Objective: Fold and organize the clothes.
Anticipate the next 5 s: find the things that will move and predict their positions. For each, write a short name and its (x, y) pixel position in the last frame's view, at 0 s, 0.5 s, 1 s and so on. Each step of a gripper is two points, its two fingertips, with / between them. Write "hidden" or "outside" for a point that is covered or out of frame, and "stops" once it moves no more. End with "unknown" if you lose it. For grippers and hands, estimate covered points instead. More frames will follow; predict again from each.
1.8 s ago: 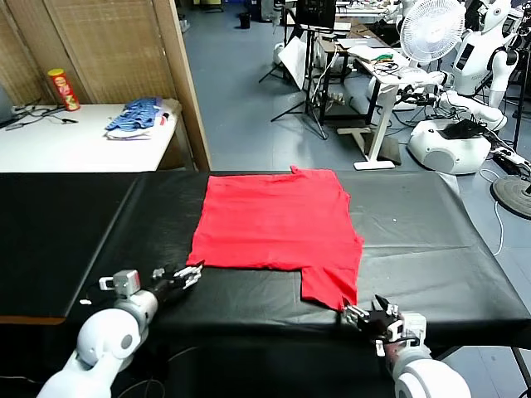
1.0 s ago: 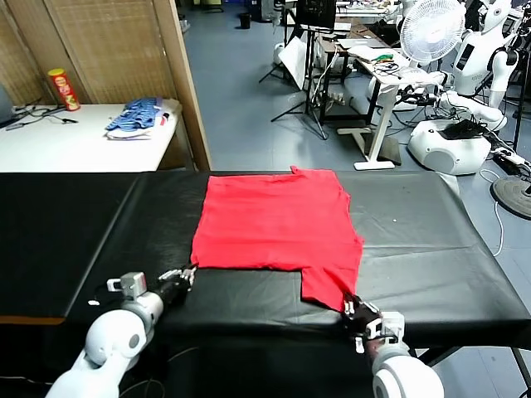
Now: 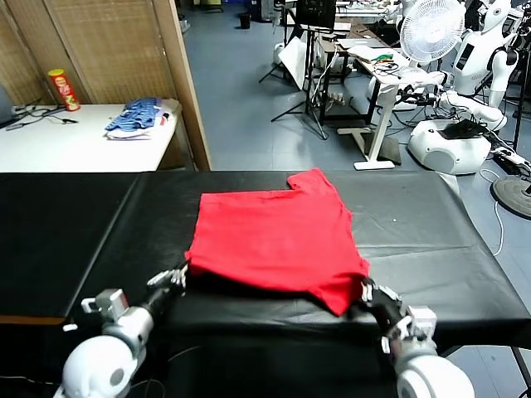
red t-shirt: (281, 242) (276, 226) (275, 226) (275, 229) (274, 232) (271, 242) (264, 258) (261, 262) stops
robot's left gripper: (191, 251)/(193, 250) (189, 238)/(191, 238) (181, 240)/(199, 240) (181, 263)/(208, 262) (188, 267)/(190, 267) (172, 284)/(175, 285) (156, 302)/(166, 304) (141, 262)/(174, 266) (169, 214)/(195, 214) (175, 218)/(199, 217) (188, 217)/(191, 217)
robot's right gripper: (356, 248)/(353, 249) (343, 231)/(340, 232) (360, 238)/(333, 244) (358, 262)/(341, 265) (356, 263)/(353, 263) (354, 290)/(352, 291) (360, 306)/(338, 309) (379, 238)/(346, 242) (344, 197)/(317, 199) (333, 199)/(313, 200) (322, 201)/(320, 202)

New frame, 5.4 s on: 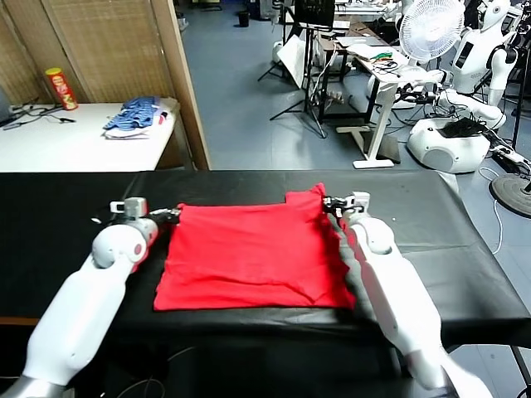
red t-shirt: (258, 256) (255, 266) (253, 272) (252, 275) (251, 277) (251, 277) (249, 274) (249, 275) (249, 276) (247, 276) (206, 271)
robot's left gripper: (180, 208)/(183, 208) (175, 228)/(178, 228) (174, 250)/(176, 250) (168, 261)/(179, 264) (166, 243)/(194, 244) (175, 248)/(183, 247) (173, 237)/(177, 237) (155, 238)/(184, 239) (154, 265)/(182, 262) (169, 267)/(176, 266) (119, 253)/(122, 254)
robot's right gripper: (325, 194)/(323, 194) (339, 218)/(337, 218) (336, 256)/(333, 257) (347, 256)/(328, 260) (357, 230)/(328, 232) (331, 239)/(320, 240) (330, 244)/(319, 244) (355, 243)/(325, 244) (361, 241)/(330, 241) (369, 239)/(337, 238) (379, 238)/(346, 236)

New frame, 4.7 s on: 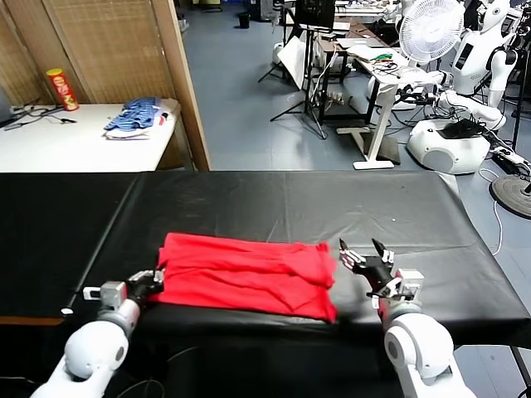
red t-shirt: (245, 276) (181, 267) (208, 266) (222, 267) (226, 269) (227, 270) (227, 270) (227, 270) (226, 268) (189, 260) (142, 246)
robot's left gripper: (164, 262)/(167, 262) (102, 250)/(106, 251) (183, 242)/(187, 242) (231, 249)/(234, 250) (251, 254)/(263, 254) (208, 243)/(238, 246) (178, 247)/(209, 249) (178, 257)/(201, 249) (192, 261)/(200, 256) (161, 250)/(164, 250) (103, 216)/(106, 217)
robot's right gripper: (373, 238)/(341, 237) (377, 239)/(344, 237) (382, 244)/(349, 242) (380, 247)/(347, 245) (363, 245)/(331, 246) (310, 236)/(280, 244) (282, 241)/(255, 258) (294, 232)/(264, 240) (314, 225)/(282, 229) (347, 239)/(313, 243) (350, 243)/(316, 246)

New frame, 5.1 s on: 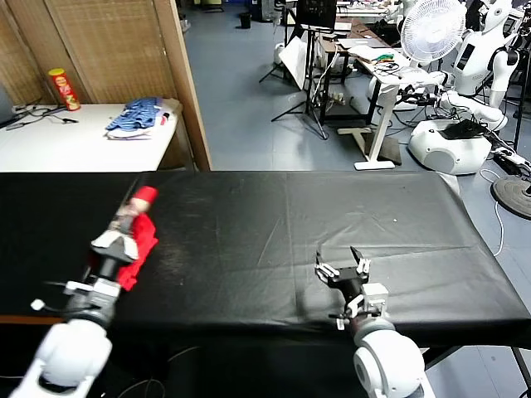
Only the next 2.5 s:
red t-shirt: (134, 243) (184, 260) (189, 261) (193, 263) (231, 256) (231, 256)
robot's left gripper: (117, 216)/(120, 217) (220, 250)/(224, 252) (219, 240)/(251, 256) (205, 243)/(239, 258) (191, 255)/(224, 267) (174, 272)/(207, 278)
robot's right gripper: (349, 245)/(316, 248) (339, 255)/(307, 260) (290, 261)/(262, 264) (243, 261)/(229, 264) (279, 245)/(271, 251) (342, 250)/(311, 264)

